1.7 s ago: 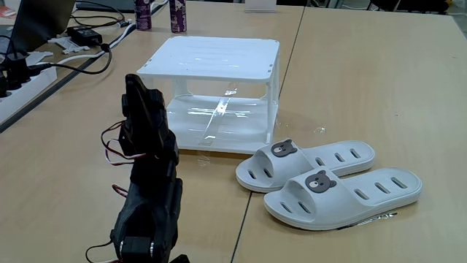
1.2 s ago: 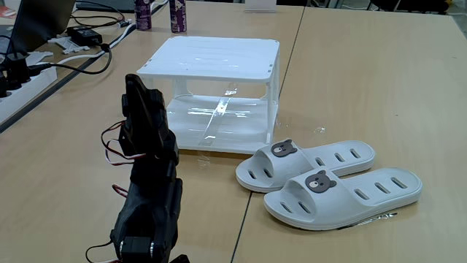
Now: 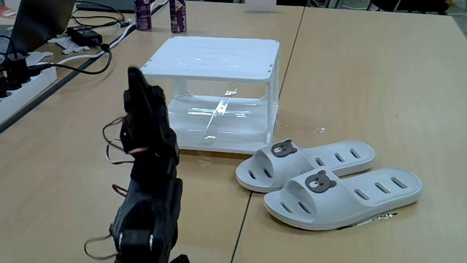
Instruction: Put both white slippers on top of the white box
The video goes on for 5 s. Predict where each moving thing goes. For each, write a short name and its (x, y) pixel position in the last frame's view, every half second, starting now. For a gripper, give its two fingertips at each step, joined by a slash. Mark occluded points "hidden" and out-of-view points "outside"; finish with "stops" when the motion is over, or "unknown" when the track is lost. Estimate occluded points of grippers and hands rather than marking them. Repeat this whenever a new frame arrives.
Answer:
white slipper with bear: (304, 164) (304, 164) (304, 164) (304, 164) (304, 164) (304, 164) (307, 163) (311, 158) (353, 98) (353, 39) (229, 8)
gripper: (134, 71)/(134, 71) (174, 66)/(174, 66) (193, 143)/(193, 143) (264, 155)/(264, 155) (274, 145)/(272, 155) (282, 136)/(280, 149) (296, 131)/(294, 144) (300, 141)/(299, 141) (341, 88)/(341, 89) outside outside

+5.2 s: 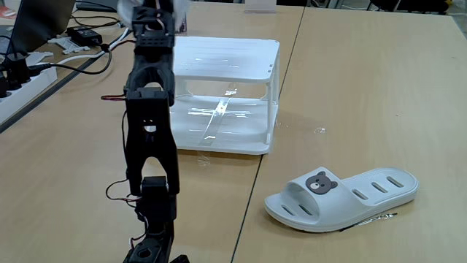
white slipper with bear: (153, 3) (149, 20) (172, 28) (176, 41) (173, 48) stops
gripper: outside outside (167, 6)/(167, 7) (173, 14)/(173, 19) (172, 27)/(170, 38) (172, 30)/(170, 42) (169, 22)/(167, 35) outside (214, 58)/(214, 58) (257, 143)/(257, 143) (298, 193)/(298, 193)

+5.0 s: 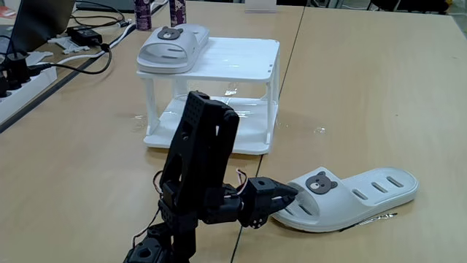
white slipper with bear: (339, 200) (339, 200) (339, 200) (347, 184) (366, 123) (344, 53) (266, 23) (240, 30) (229, 36) (229, 45) (228, 51)
gripper: (298, 193)/(298, 193) (311, 181)/(307, 191) (332, 170)/(329, 181) (336, 168)/(336, 168) (368, 110)/(367, 110) (338, 6)/(338, 7) outside (217, 1)/(217, 1) (222, 8)/(222, 8) (225, 10)/(223, 21) (224, 30)/(221, 41)

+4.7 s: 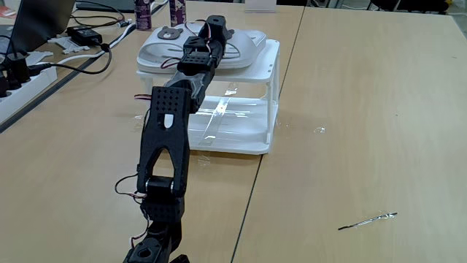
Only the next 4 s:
gripper: (224, 18)/(221, 29) (223, 27)/(220, 38) (216, 35)/(213, 48) outside (174, 1)/(174, 1) (158, 37)/(158, 37) (125, 80)/(125, 80) stops

